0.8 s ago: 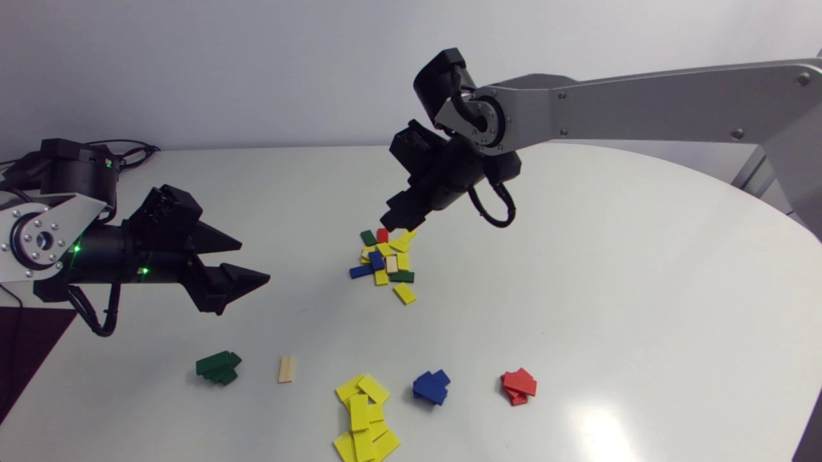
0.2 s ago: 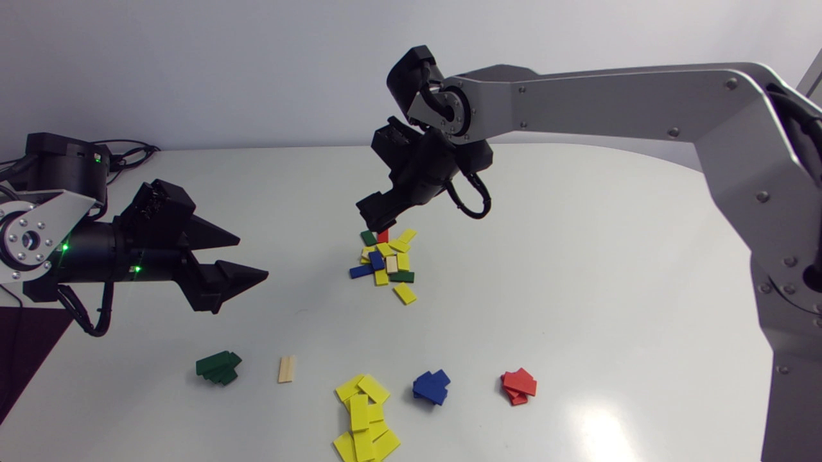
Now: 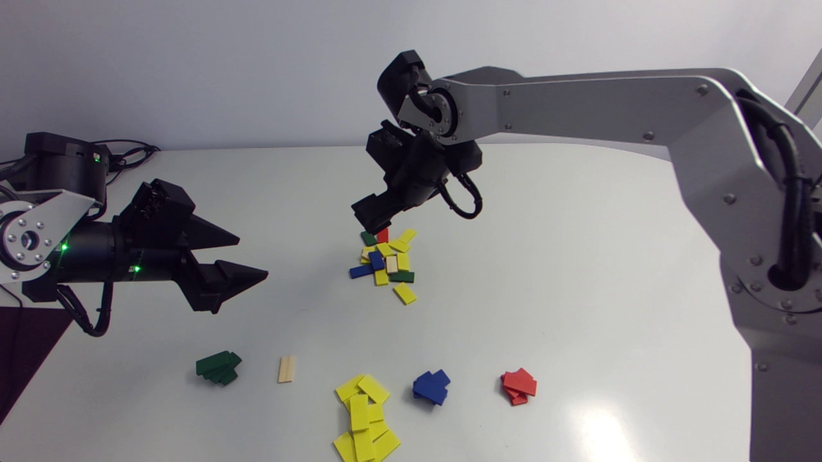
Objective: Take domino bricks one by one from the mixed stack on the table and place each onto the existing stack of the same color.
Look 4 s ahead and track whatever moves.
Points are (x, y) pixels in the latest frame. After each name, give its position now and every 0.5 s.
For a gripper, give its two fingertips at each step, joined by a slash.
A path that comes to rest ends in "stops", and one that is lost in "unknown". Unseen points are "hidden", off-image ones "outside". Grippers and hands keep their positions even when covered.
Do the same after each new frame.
robot's left gripper: (240, 244)/(269, 283) (237, 243)/(266, 283) (234, 247)/(263, 288) (231, 248)/(260, 289) stops
robot's right gripper: (365, 236)/(404, 211) (355, 266)/(393, 241) (350, 270)/(387, 248) (350, 270)/(388, 250) (356, 273)/(393, 255) (356, 274)/(389, 259) (362, 274)/(385, 263) (368, 273)/(383, 266) (373, 270)/(381, 266)

